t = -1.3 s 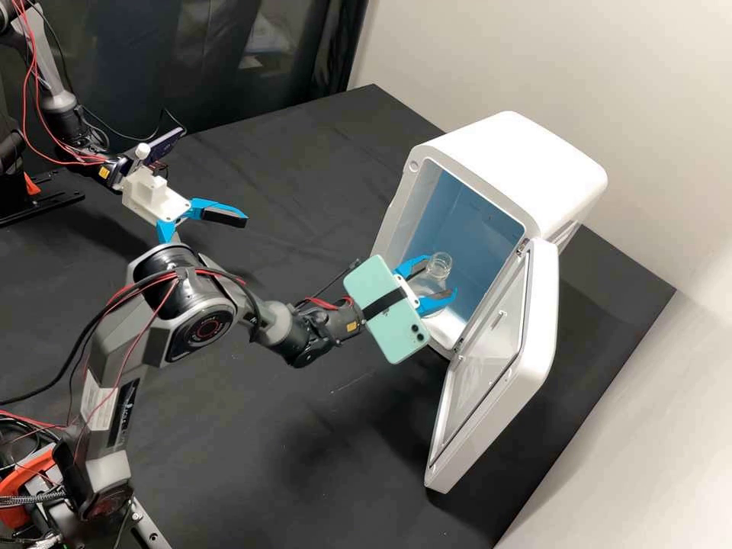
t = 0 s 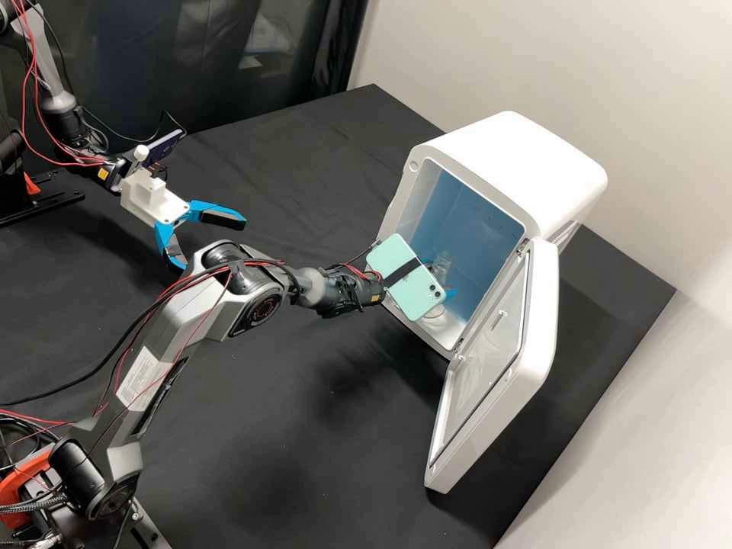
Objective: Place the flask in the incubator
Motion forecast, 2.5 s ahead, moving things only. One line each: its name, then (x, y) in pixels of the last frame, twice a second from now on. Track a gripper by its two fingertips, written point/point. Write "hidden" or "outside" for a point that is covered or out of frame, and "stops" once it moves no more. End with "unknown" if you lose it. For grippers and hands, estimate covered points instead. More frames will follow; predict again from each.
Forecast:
right gripper: (436, 266)/(456, 292) (439, 264)/(462, 290) (443, 262)/(468, 288) (441, 270)/(467, 299) (435, 277)/(462, 308) (432, 280)/(460, 312)

